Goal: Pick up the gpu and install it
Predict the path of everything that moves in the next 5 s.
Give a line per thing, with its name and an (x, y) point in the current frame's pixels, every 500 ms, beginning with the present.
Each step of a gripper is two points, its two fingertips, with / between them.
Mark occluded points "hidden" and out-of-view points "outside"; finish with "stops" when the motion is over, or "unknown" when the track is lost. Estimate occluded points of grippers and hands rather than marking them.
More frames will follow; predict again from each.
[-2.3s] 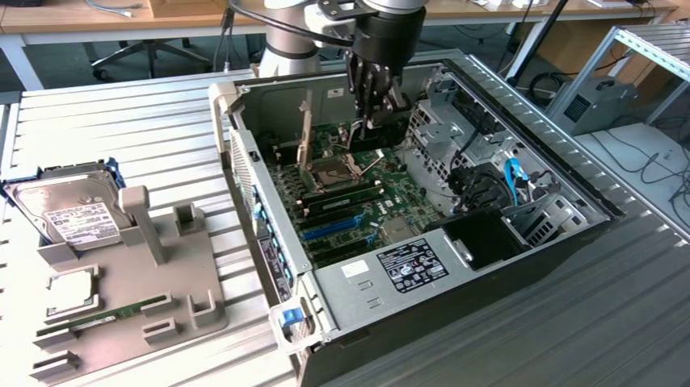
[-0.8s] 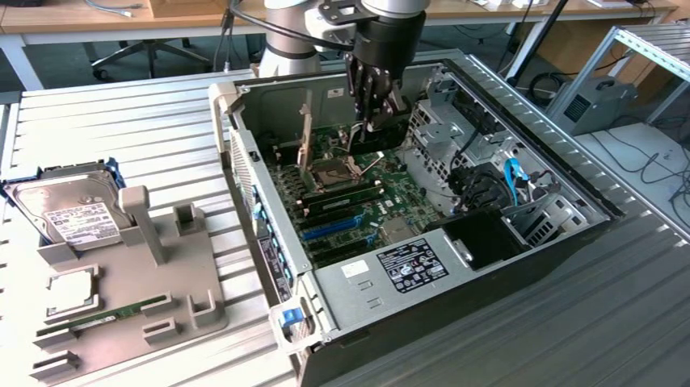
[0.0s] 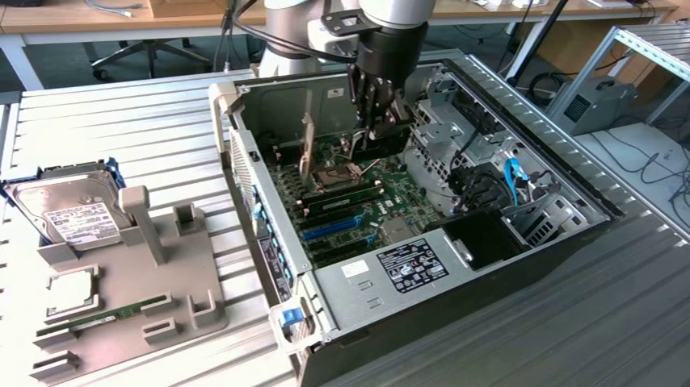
graphics card with black fan: (359, 147) (360, 152) (361, 155) (362, 157) (362, 158) (363, 159) (364, 160) stops
gripper: (364, 136)/(370, 144) (365, 140)/(370, 148) (367, 144)/(373, 153) (368, 145)/(373, 154) (369, 147)/(374, 155) (369, 148)/(374, 156) (370, 149)/(375, 157) stops

